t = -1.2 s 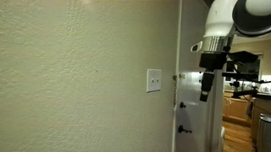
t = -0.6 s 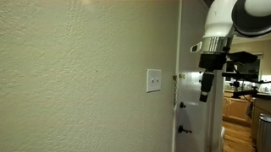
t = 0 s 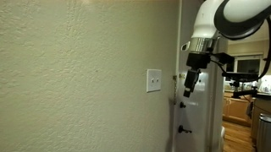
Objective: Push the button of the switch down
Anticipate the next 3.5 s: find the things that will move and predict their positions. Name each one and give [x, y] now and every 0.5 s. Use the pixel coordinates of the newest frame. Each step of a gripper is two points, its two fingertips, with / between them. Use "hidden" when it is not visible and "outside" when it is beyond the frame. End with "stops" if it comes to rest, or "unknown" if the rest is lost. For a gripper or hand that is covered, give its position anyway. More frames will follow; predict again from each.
black robot gripper: [186, 97]/[191, 92] [169, 89]/[177, 87] [160, 84]/[167, 83] [156, 79]/[159, 80] [155, 77]/[157, 78] [154, 80]/[156, 80] [155, 85]/[157, 86] [156, 90]/[158, 90]

